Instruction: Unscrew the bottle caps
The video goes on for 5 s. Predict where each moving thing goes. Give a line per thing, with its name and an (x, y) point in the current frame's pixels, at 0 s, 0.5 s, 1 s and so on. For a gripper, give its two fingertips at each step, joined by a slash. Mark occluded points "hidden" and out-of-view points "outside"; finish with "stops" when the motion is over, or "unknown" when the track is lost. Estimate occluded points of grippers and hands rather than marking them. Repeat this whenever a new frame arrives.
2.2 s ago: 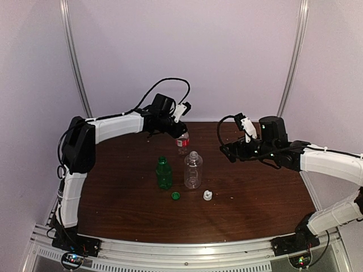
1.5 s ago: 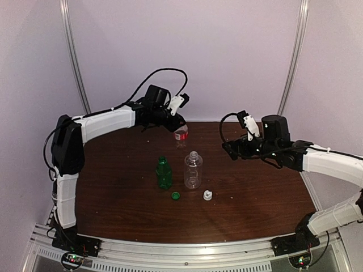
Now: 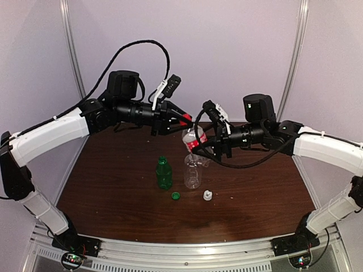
clear bottle with red label: (196, 144) (197, 147) (197, 150) (197, 156) (197, 155) (198, 148) (200, 142) (200, 148) (196, 162) (196, 164) (197, 157)
red bottle cap: (185, 120) (185, 122) (185, 125) (186, 132) (186, 130) (187, 124) (189, 119) (189, 125) (185, 136) (184, 138) (185, 132)
robot's left gripper: (191, 120)/(192, 125) (191, 120)/(193, 125) (189, 118)/(190, 128) (189, 116)/(188, 125) (190, 124)/(189, 130) (189, 122)/(190, 125) (188, 118)/(193, 118) (180, 115)/(186, 124) (186, 127)/(181, 142) (189, 133)/(185, 142) (189, 131)/(187, 136)
robot's right gripper: (193, 151)/(196, 137) (192, 151)/(194, 140) (192, 157)/(193, 146) (194, 164)/(192, 153) (195, 162)/(192, 152) (193, 156)/(194, 146) (194, 148)/(201, 138) (195, 155)/(198, 143) (193, 170)/(190, 158) (194, 171)/(190, 160) (192, 167)/(190, 156)

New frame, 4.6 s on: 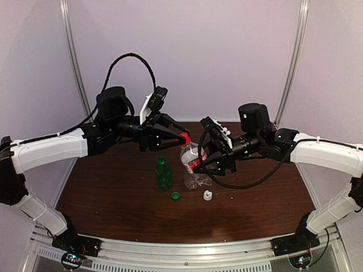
clear bottle with red label: (196, 164) (197, 154) (199, 144) (197, 152) (194, 162) (195, 163) (195, 152) (197, 147) (199, 146) (196, 154) (193, 163)
red bottle cap: (184, 138) (185, 130) (187, 122) (185, 130) (183, 138) (183, 139) (184, 129) (185, 125) (187, 124) (184, 131) (181, 139)
robot's left gripper: (189, 134)/(185, 140) (189, 126)/(189, 130) (188, 119)/(192, 120) (181, 112)/(189, 121) (186, 124)/(181, 141) (187, 134)/(183, 142) (187, 125)/(187, 130) (187, 118)/(191, 119) (177, 112)/(184, 120) (181, 122)/(175, 138) (184, 135)/(179, 145)
robot's right gripper: (194, 171)/(190, 160) (192, 161)/(192, 150) (193, 149)/(199, 139) (193, 155)/(197, 144) (192, 170)/(189, 158) (193, 171)/(189, 159) (191, 159)/(191, 148) (193, 148)/(200, 138) (192, 154)/(196, 143) (192, 170)/(188, 159) (191, 171)/(187, 161)

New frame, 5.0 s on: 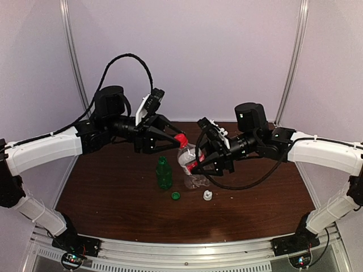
clear bottle with red label: (193, 164) (195, 149) (197, 146) (196, 155) (192, 166) (193, 166) (195, 145) (195, 150) (194, 162) (193, 166) (195, 157)
red bottle cap: (181, 139) (183, 127) (185, 125) (185, 134) (179, 142) (181, 142) (184, 122) (184, 127) (182, 139) (182, 142) (184, 133)
robot's left gripper: (184, 136)/(179, 144) (185, 125)/(185, 129) (185, 121)/(193, 123) (178, 114)/(181, 129) (184, 132)/(176, 150) (184, 139)/(180, 146) (184, 120)/(188, 122) (180, 116)/(190, 122) (179, 116)/(173, 136) (186, 133)/(179, 145) (186, 127)/(185, 132)
robot's right gripper: (191, 171)/(187, 161) (190, 158)/(191, 147) (193, 150)/(199, 140) (193, 163)/(194, 152) (191, 174)/(186, 164) (192, 174)/(187, 164) (190, 150)/(194, 141) (192, 153)/(196, 143) (192, 170)/(190, 159) (192, 175)/(187, 164) (191, 162)/(190, 152)

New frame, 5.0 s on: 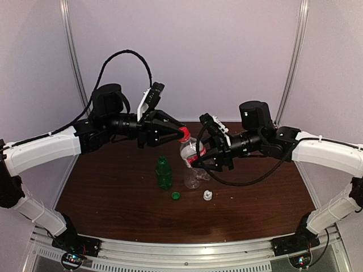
clear bottle with red label: (195, 158) (200, 143) (198, 151) (196, 161) (196, 157) (198, 149) (199, 141) (202, 139) (200, 151) (198, 159) (198, 159)
red bottle cap: (184, 133) (190, 121) (188, 129) (184, 137) (185, 132) (187, 125) (189, 118) (193, 115) (192, 125) (187, 131) (187, 132)
robot's left gripper: (186, 129)/(184, 135) (190, 118)/(196, 119) (182, 113)/(187, 119) (186, 123)/(177, 138) (187, 130)/(180, 142) (187, 131)/(184, 137) (188, 117)/(192, 118) (191, 114)/(198, 117) (187, 110)/(187, 125) (193, 125)/(188, 140) (193, 130)/(189, 140)
robot's right gripper: (191, 165)/(189, 154) (196, 147)/(202, 139) (194, 156)/(197, 146) (193, 170)/(189, 160) (193, 171)/(188, 162) (192, 164)/(190, 155) (194, 147)/(199, 138) (196, 144)/(201, 135) (196, 157)/(196, 147) (196, 166)/(191, 157) (196, 166)/(191, 157)

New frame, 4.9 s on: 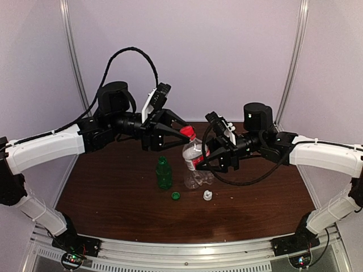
clear bottle with red label: (198, 159) (198, 159) (198, 158) (196, 149) (198, 142) (202, 138) (209, 134) (210, 134) (208, 138) (207, 140) (204, 145)
red bottle cap: (187, 132) (188, 133) (188, 131) (186, 124) (184, 119) (178, 117) (163, 113) (141, 151) hidden hidden hidden
robot's left gripper: (193, 130)/(189, 140) (193, 129)/(189, 139) (194, 129)/(191, 135) (188, 115)/(190, 118) (182, 114)/(187, 115) (183, 112)/(187, 111) (162, 109)/(167, 108) (136, 144)/(142, 146) (132, 179)/(137, 180) (132, 187)/(138, 188) (129, 187)/(140, 189)
robot's right gripper: (196, 166)/(191, 157) (196, 167)/(191, 157) (196, 167)/(191, 158) (192, 151)/(194, 141) (192, 146)/(197, 137) (196, 143)/(203, 133) (202, 140)/(210, 130) (204, 141)/(211, 132) (202, 144)/(209, 135) (201, 147)/(208, 138) (201, 147)/(208, 138)

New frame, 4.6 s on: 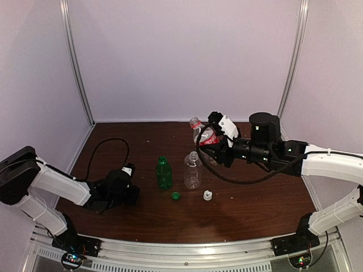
clear bottle with red label: (206, 141) (203, 147) (199, 153) (192, 160) (190, 163) (189, 164) (171, 153) (137, 134) (132, 153) (138, 168) (140, 171)
robot's left gripper: (132, 188)/(139, 189) (128, 184)/(141, 187) (128, 158)/(144, 161) (157, 131)/(164, 141) (180, 141)/(182, 150) (180, 145)/(181, 150) (172, 136)/(174, 141) (125, 114)/(131, 117) (124, 134)/(131, 136) (134, 151)/(139, 153) (135, 155)/(141, 157)
robot's right gripper: (201, 147)/(208, 138) (201, 148)/(208, 139) (197, 157)/(202, 147) (189, 169)/(190, 158) (186, 171)/(185, 161) (186, 173)/(186, 161) (186, 176)/(187, 153) (186, 173)/(189, 150) (187, 166)/(196, 146) (190, 166)/(201, 147) (190, 167)/(202, 148)

